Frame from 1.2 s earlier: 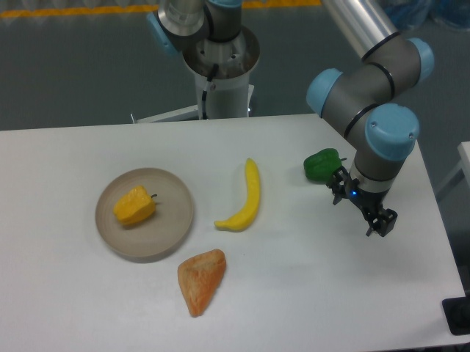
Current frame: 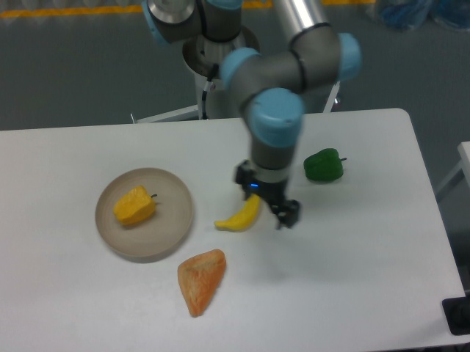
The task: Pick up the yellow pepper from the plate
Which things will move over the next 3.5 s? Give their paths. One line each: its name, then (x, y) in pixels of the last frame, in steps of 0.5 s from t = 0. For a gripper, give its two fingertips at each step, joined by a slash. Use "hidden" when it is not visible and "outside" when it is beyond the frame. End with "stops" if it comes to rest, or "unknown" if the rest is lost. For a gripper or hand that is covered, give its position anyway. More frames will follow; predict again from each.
yellow pepper: (134, 206) (134, 206) (134, 206) (134, 206) (135, 211) (177, 221) (280, 226) (334, 233)
gripper: (272, 222)/(242, 196) (176, 213)/(149, 187) (156, 217)/(131, 190) (152, 218)/(128, 191) (140, 211)/(138, 209) (178, 216)/(175, 214) (290, 223)/(288, 222) (344, 232)/(344, 232)

